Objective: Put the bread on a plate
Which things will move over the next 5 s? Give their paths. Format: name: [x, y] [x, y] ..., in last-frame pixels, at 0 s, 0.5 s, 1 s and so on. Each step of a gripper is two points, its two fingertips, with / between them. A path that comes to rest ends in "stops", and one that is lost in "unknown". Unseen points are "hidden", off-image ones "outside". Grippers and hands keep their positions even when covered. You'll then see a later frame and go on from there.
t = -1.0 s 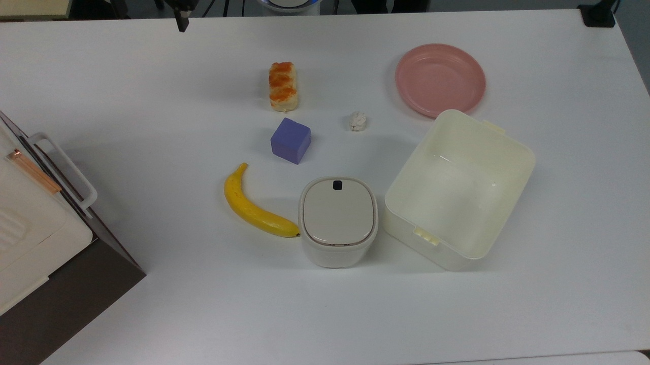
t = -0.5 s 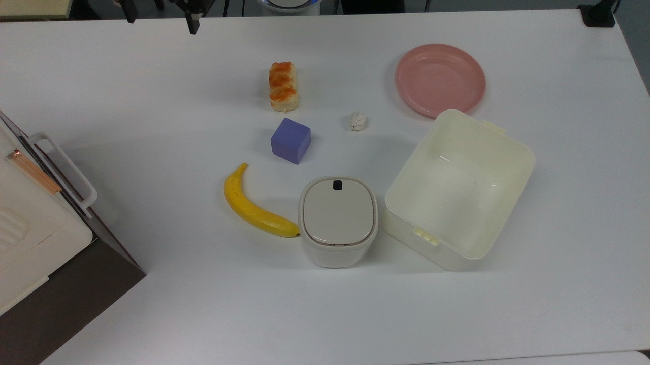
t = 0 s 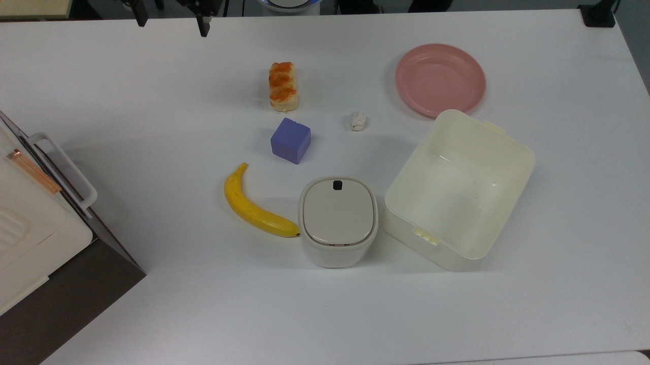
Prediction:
gripper: [148, 22]/[204, 31] [171, 28]/[226, 33] [170, 27]/[226, 31] [204, 28]/[262, 28] [213, 38]/[270, 36] [214, 39]/[270, 37] [220, 43]/[275, 41] [243, 49]/[296, 46] [254, 59]/[302, 55] [262, 75]/[304, 70] [257, 81]/[297, 77]

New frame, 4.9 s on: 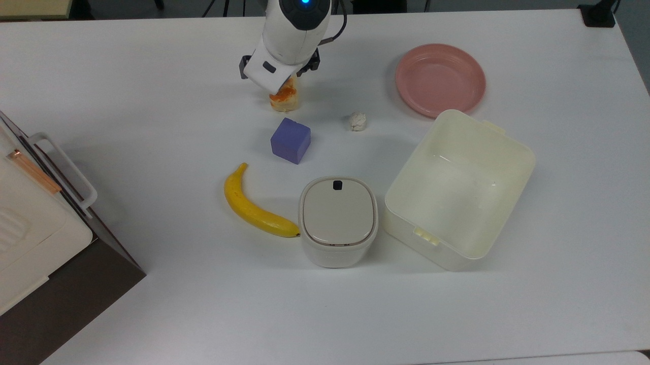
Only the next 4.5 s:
bread roll: [283, 86] [283, 86] [286, 86] [323, 77] [360, 73] [398, 63] [426, 55] [452, 75] [458, 64] [457, 63]
gripper: [257, 81]/[297, 76] [267, 95]/[303, 93] [279, 98]/[295, 97] [318, 83]/[337, 81] [348, 80]/[368, 78] [386, 73]/[405, 70] [422, 59]/[441, 56] [429, 64]/[463, 61] [402, 77]/[443, 75] [304, 76]/[354, 79]

